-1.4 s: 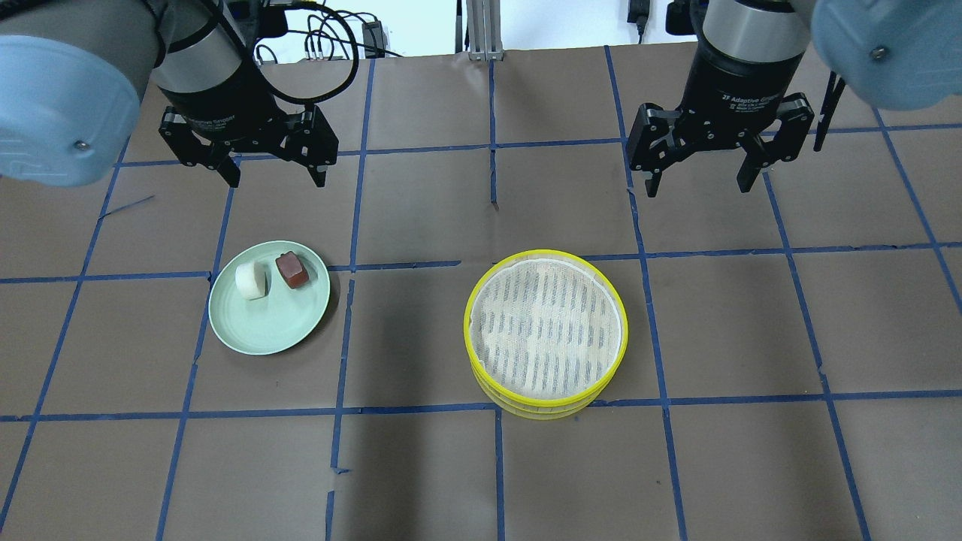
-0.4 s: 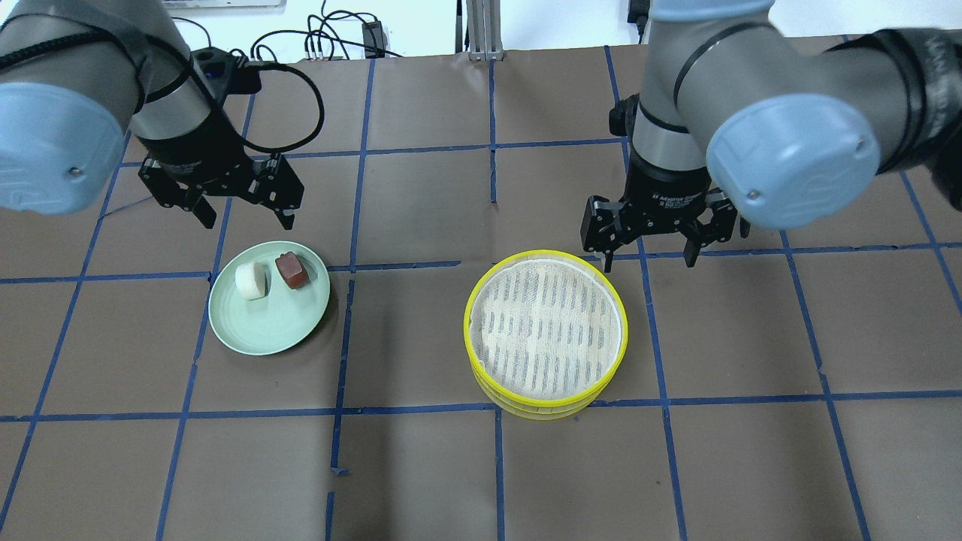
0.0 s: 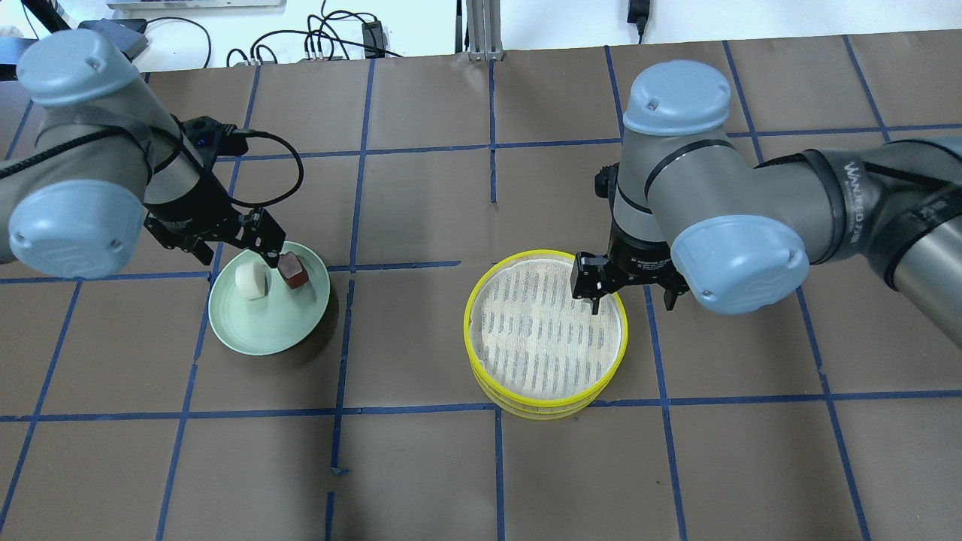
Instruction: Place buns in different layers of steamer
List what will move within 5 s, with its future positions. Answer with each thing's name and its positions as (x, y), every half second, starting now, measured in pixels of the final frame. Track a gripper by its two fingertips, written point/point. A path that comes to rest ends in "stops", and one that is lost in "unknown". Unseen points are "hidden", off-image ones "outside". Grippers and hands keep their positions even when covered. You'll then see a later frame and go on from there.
white bun: (251, 280) (251, 280) (251, 280) (251, 280) (251, 280) (251, 280) (251, 280) (253, 273) (277, 256) (403, 288) (490, 319)
yellow-rimmed steamer layer: (546, 329) (546, 330) (547, 331) (559, 320) (587, 290) (612, 275) (624, 274) (628, 275) (648, 275) (713, 284) (750, 289)
robot's left gripper: (213, 260)/(274, 262) (210, 288)/(263, 290) (203, 289)/(255, 291) (206, 298)/(255, 298) (209, 288)/(254, 287) (224, 285)/(254, 283) (238, 289)/(262, 286) (249, 281)/(252, 281) (261, 248)/(264, 248) (393, 264)/(396, 264) (507, 329)/(509, 330)
robot's right gripper: (597, 306)/(665, 302) (596, 319)/(655, 316) (610, 326)/(640, 324) (630, 322)/(635, 322) (667, 285)/(673, 284) (703, 265)/(709, 265) (715, 265)/(721, 265) (716, 264)/(722, 264) (737, 265)/(743, 265) (825, 280)/(832, 280) (856, 281)/(863, 281)

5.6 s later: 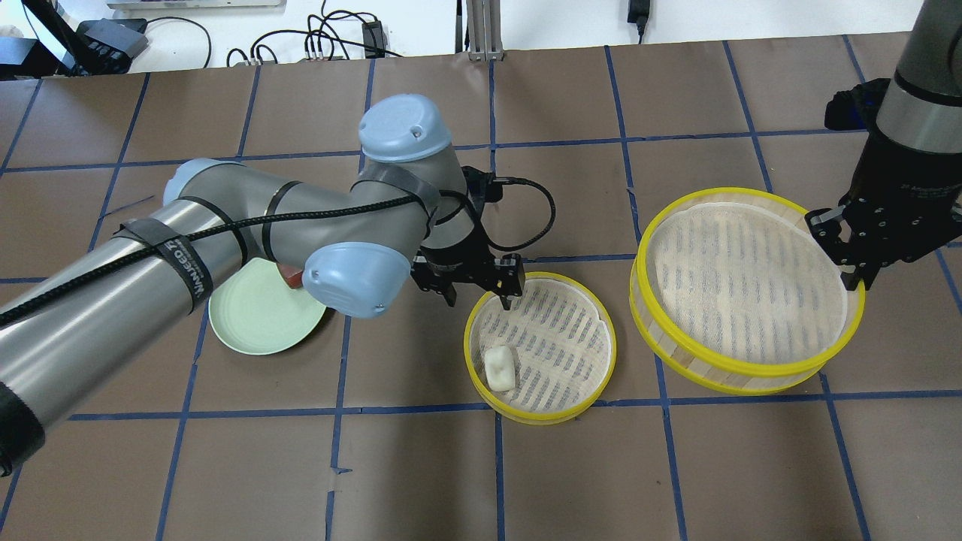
brown bun: (292, 269) (292, 269) (292, 269) (292, 269) (292, 269) (291, 268) (287, 262) (283, 255) (285, 250) (344, 265) (461, 307)
yellow-rimmed steamer layer: (747, 290) (668, 298) (582, 315) (566, 322) (552, 329) (540, 335) (541, 339) stops
robot's left gripper: (458, 303)/(505, 306) (334, 263)/(390, 260) (269, 252)/(322, 245) (269, 270)/(318, 262) (269, 283)/(314, 274) (285, 280)/(300, 277) (282, 265)/(288, 264) (277, 257)/(284, 256) (282, 257)/(288, 256) (337, 262)/(344, 262) (463, 308)/(469, 309)
robot's right gripper: (851, 284)/(858, 284) (770, 301)/(776, 301) (670, 321)/(676, 322) (626, 341)/(631, 341) (620, 344)/(625, 345) (621, 342)/(625, 342) (622, 341)/(629, 341) (606, 335)/(636, 335) (597, 329)/(646, 328) (625, 284)/(696, 282) (696, 224)/(777, 218)

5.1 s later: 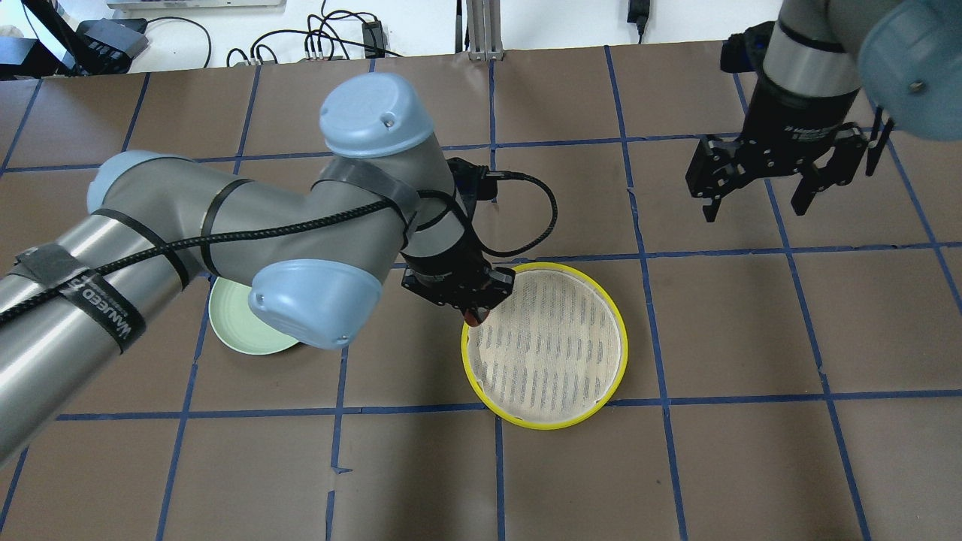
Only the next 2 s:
brown bun: (473, 311) (483, 331) (492, 352) (513, 371) (551, 389)
robot's left gripper: (471, 313)/(477, 314) (513, 335)/(521, 335) (494, 328)/(539, 328) (416, 275)/(490, 278) (270, 207)/(351, 210)
robot's right gripper: (706, 217)/(788, 212) (751, 169)/(843, 162) (754, 166)/(847, 159) (753, 166)/(847, 160) (747, 174)/(840, 167)

